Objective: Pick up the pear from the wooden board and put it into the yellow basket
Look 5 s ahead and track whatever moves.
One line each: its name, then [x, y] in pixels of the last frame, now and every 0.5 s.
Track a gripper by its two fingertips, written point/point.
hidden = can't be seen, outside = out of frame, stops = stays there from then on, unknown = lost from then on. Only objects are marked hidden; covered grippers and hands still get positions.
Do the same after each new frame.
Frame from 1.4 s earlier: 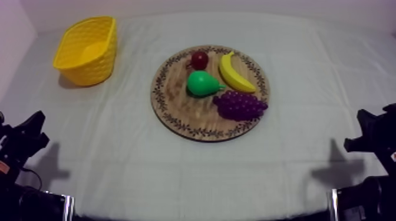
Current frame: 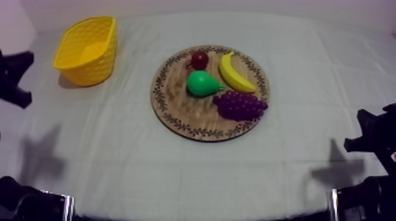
green toy pear: [204, 84] [204, 84] [204, 84] [204, 84] [204, 84] [204, 84] [204, 84] [200, 81] [136, 4] [84, 17] [82, 37]
robot's left gripper: [34, 62]/[34, 62] [83, 6]/[83, 6] [154, 51]/[155, 51] [147, 58]/[176, 89] [157, 63]/[183, 91] [181, 67]/[203, 94] [192, 81]/[208, 102] [186, 77]/[203, 96] [116, 14]/[139, 29] [65, 20]/[87, 27] [74, 43]/[94, 48]

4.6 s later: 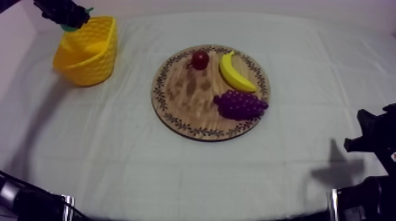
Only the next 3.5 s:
green toy pear: [74, 20] [84, 41] [90, 52] [89, 55] stops
robot's left gripper: [64, 26]/[86, 32] [77, 47]/[97, 52] [76, 50]/[99, 56] [78, 52]/[79, 52] [57, 62]/[57, 62] [41, 114]/[41, 114] [42, 119]/[42, 119] [41, 116]/[42, 116]

